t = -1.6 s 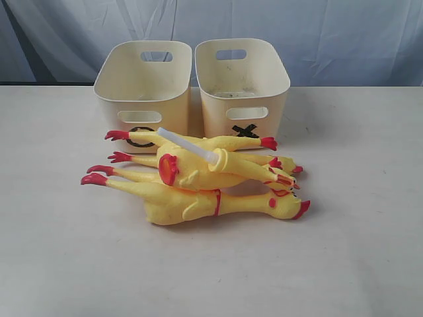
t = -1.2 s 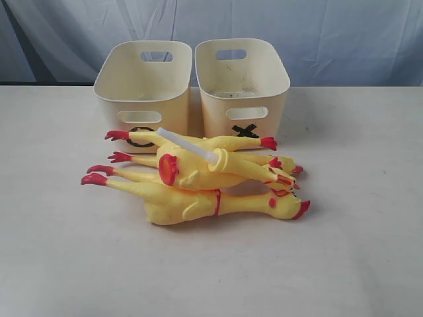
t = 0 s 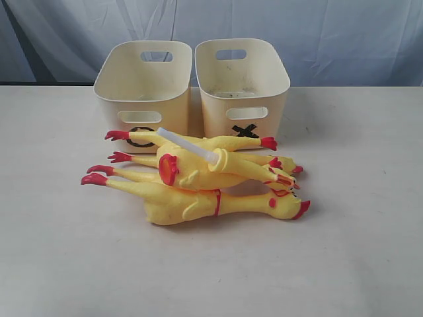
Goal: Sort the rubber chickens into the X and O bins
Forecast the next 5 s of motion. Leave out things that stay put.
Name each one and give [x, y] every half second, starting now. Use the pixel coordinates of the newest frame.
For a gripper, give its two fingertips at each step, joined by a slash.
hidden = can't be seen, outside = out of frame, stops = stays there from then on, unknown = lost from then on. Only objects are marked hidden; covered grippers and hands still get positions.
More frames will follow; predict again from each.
rubber chicken head with white tube: [234, 163] [234, 163] [234, 163] [234, 163] [234, 163] [234, 163] [234, 163] [234, 163] [235, 138] [236, 108] [236, 77]
robot's right gripper: outside outside outside outside [340, 114]/[340, 114] [266, 148]/[266, 148] [254, 178]/[270, 144] [246, 183]/[261, 149] [249, 181]/[259, 158] [251, 175]/[257, 162] [254, 122]/[262, 110]

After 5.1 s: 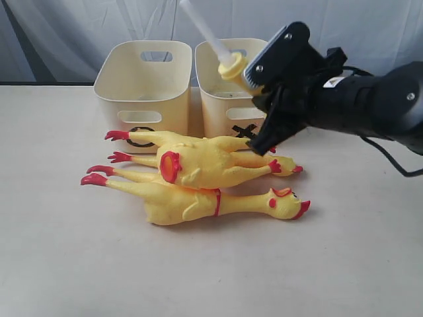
rubber chicken head with white tube: [237, 71] [238, 54] [240, 38] [248, 71] [250, 81] stops
robot's right gripper: [255, 99]/[264, 89] [250, 43]/[261, 40] [236, 38]/[246, 36] [223, 45]/[255, 38] [214, 41]/[250, 34] [214, 108]/[241, 82] [249, 166]/[259, 134] [253, 194]/[253, 158] [237, 192]/[238, 157] [234, 195]/[235, 161] [232, 183]/[233, 170]

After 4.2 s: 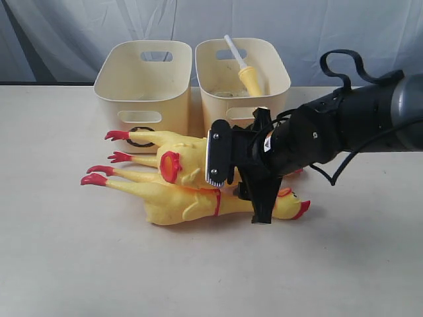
headless rubber chicken body: [210, 163] [208, 164] [208, 160] [208, 141] [223, 64] [229, 17] [230, 32] [229, 76] [228, 94] stops
robot's right gripper: [236, 193]/[237, 159] [232, 191]/[233, 161] [233, 184]/[233, 171] [236, 164]/[237, 151] [221, 80]/[228, 70] [231, 51]/[241, 46] [224, 51]/[233, 49] [212, 49]/[246, 41] [204, 34]/[236, 27] [213, 30]/[214, 30] [281, 50]/[282, 50]

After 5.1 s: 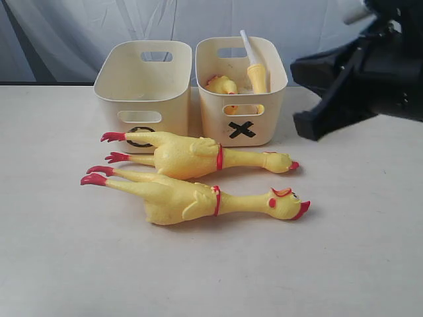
robot's left gripper: outside outside outside outside/[14, 95] [67, 74]/[87, 99] [186, 105]/[207, 130] [237, 162]/[252, 191] [246, 175]/[256, 203] [246, 189]/[256, 216] [245, 192]/[254, 218] [244, 190]/[250, 215]
robot's right gripper: [296, 71]/[296, 71] [350, 168]/[350, 168] [415, 233]/[415, 232] outside outside stops

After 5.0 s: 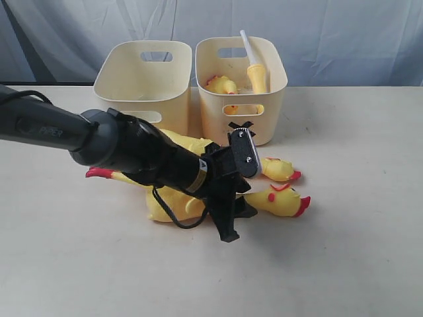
whole yellow rubber chicken: [200, 196] [199, 193] [199, 194] [200, 197] [201, 200] [202, 204] [201, 196] [191, 163] [160, 113] [128, 86] [107, 79]
robot's left gripper: [244, 190]/[251, 215] [245, 193]/[250, 210] [250, 197]/[256, 216] [253, 188]/[260, 215] [251, 189]/[255, 221] [258, 205]/[262, 228] [266, 188]/[270, 199] [267, 136]/[272, 147] [225, 54]/[233, 64] [199, 12]/[208, 21] outside/[178, 3]

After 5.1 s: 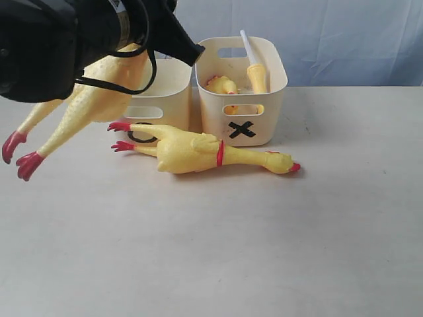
whole yellow rubber chicken: [103, 78] [66, 56] [22, 27] [54, 15] [71, 5] [98, 1] [127, 19] [144, 48] [146, 64] [148, 69] [163, 74]
robot's left gripper: outside/[172, 0] outside outside outside outside outside outside outside [151, 0]/[158, 1] [160, 7]/[167, 8] [151, 5]/[169, 6]

